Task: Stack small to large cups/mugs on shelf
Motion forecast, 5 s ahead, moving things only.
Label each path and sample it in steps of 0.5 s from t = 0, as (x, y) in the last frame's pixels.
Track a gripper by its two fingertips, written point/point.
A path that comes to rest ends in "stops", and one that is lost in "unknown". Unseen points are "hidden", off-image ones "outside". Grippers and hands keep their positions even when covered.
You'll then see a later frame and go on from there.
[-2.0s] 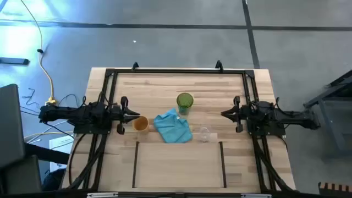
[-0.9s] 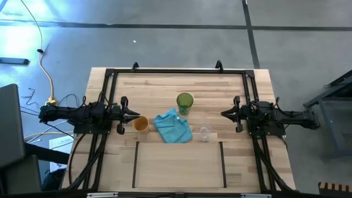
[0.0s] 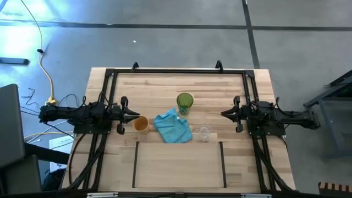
robot's right gripper: (221, 114)/(221, 113) (221, 114)/(221, 113) (221, 114)/(221, 113) (221, 114)/(221, 113) (221, 113)/(221, 112) (221, 113)/(221, 112) (225, 107)/(225, 106) (233, 99)/(234, 97) (233, 94)/(233, 92) (220, 98)/(220, 96) (207, 85)/(208, 83)

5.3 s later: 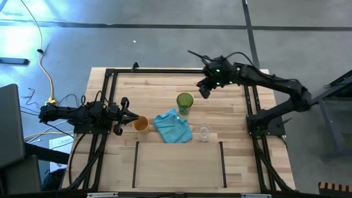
green glass tumbler: (185, 103) (185, 103) (185, 103) (185, 103) (185, 103) (185, 103) (185, 104) (186, 104) (186, 104) (191, 100) (197, 102)
robot's right gripper: (196, 86)/(197, 84) (192, 89)/(194, 86) (192, 95)/(194, 92) (191, 97)/(193, 94) (189, 96)/(192, 93) (189, 97)/(191, 94) (188, 99)/(190, 96) (190, 97)/(190, 96) (190, 96)/(190, 96) (197, 92)/(197, 92) (206, 91)/(206, 91)

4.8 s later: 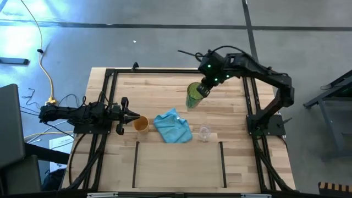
green glass tumbler: (195, 95) (200, 113) (203, 124) (205, 135) (207, 145) (206, 149) (205, 154) (205, 156) (204, 157) stops
robot's right gripper: (201, 86)/(201, 86) (205, 103)/(205, 103) (207, 117)/(207, 117) (211, 125)/(211, 125) (213, 136)/(213, 136) (211, 144)/(211, 144) (212, 143)/(212, 143) (213, 143)/(213, 143) (208, 149)/(208, 149) stops

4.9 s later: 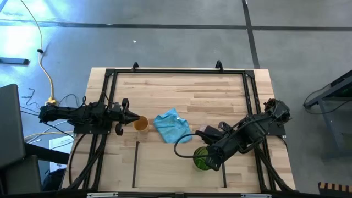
robot's left gripper: (140, 117)/(140, 119) (140, 118)/(140, 119) (140, 118)/(140, 120) (140, 118)/(140, 120) (140, 118)/(140, 120) (140, 118)/(140, 120) (140, 117)/(140, 119) (135, 104)/(135, 106) (129, 92)/(129, 93) (134, 95)/(134, 96) (133, 108)/(133, 109)
robot's right gripper: (208, 149)/(208, 149) (208, 149)/(208, 149) (209, 150)/(209, 150) (208, 150)/(209, 149) (208, 150)/(209, 148) (212, 147)/(213, 144) (216, 109)/(217, 105) (214, 86)/(215, 82) (211, 70)/(213, 66) (231, 55)/(233, 52) (227, 75)/(228, 72)

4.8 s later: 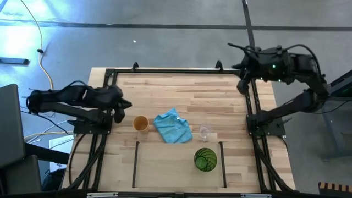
robot's left gripper: (132, 105)/(132, 106) (134, 112)/(134, 114) (136, 117)/(136, 118) (136, 117)/(136, 118) (137, 117)/(137, 118) (140, 115)/(140, 116) stops
robot's right gripper: (229, 71)/(231, 68) (227, 80)/(229, 76) (221, 87)/(223, 83) (220, 92)/(221, 88) (220, 90)/(222, 85) (220, 91)/(222, 87) (224, 97)/(226, 93) stops

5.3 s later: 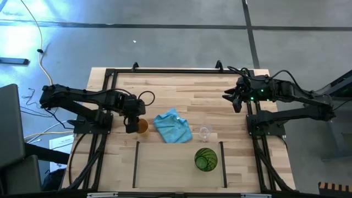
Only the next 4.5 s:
orange cup: (141, 127) (141, 127) (141, 127) (141, 127) (140, 127) (143, 117) (149, 116) (158, 125) (165, 134) (167, 142)
robot's left gripper: (139, 116)/(140, 120) (139, 113)/(140, 121) (141, 116)/(141, 122) (141, 117)/(141, 120) (141, 118)/(141, 118) (141, 108)/(141, 108) (146, 102)/(146, 102) (157, 113)/(157, 113) (165, 125)/(165, 125) (162, 131)/(162, 131)

